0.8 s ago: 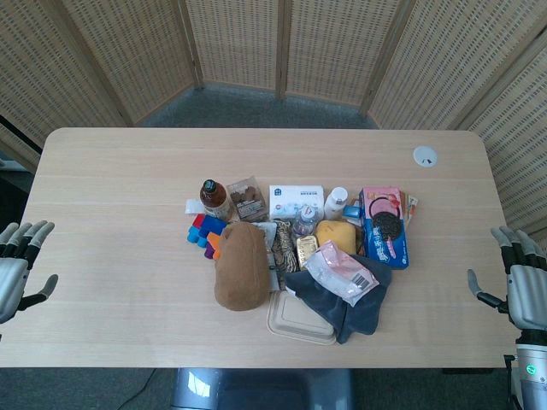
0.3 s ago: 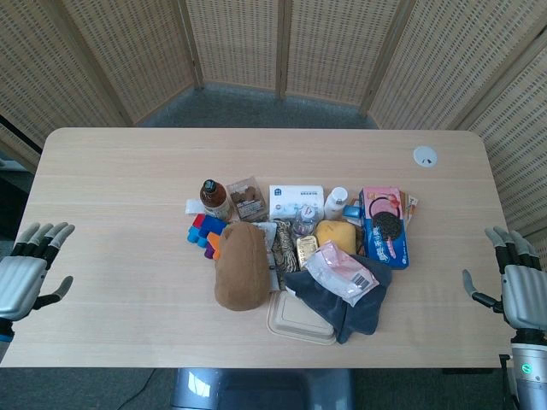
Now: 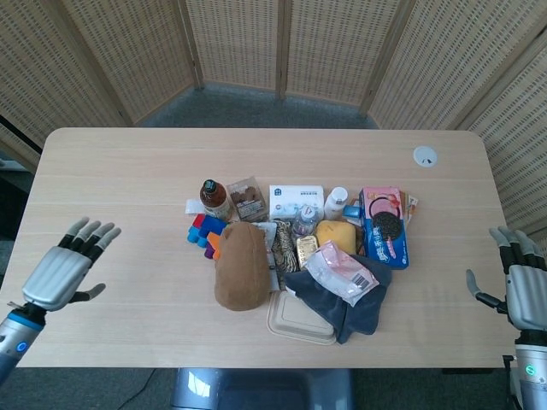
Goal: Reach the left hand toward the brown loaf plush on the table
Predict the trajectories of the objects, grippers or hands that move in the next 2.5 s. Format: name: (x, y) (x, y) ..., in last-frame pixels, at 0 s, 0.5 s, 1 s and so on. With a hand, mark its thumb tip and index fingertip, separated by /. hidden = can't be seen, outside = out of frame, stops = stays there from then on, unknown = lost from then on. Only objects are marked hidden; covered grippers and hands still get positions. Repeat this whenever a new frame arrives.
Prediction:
brown loaf plush: (242, 266) (242, 266) (245, 268) (246, 272) (240, 260) (225, 212)
left robot hand: (103, 285)/(120, 230) (165, 273)/(198, 232) (201, 271)/(235, 236) (221, 272)/(251, 241) (214, 262)/(238, 225) (192, 223)/(208, 174)
right robot hand: (468, 271)/(491, 229) (487, 276)/(512, 235) (497, 279)/(525, 238) (502, 279)/(531, 239) (497, 278)/(525, 237) (490, 279)/(516, 239)

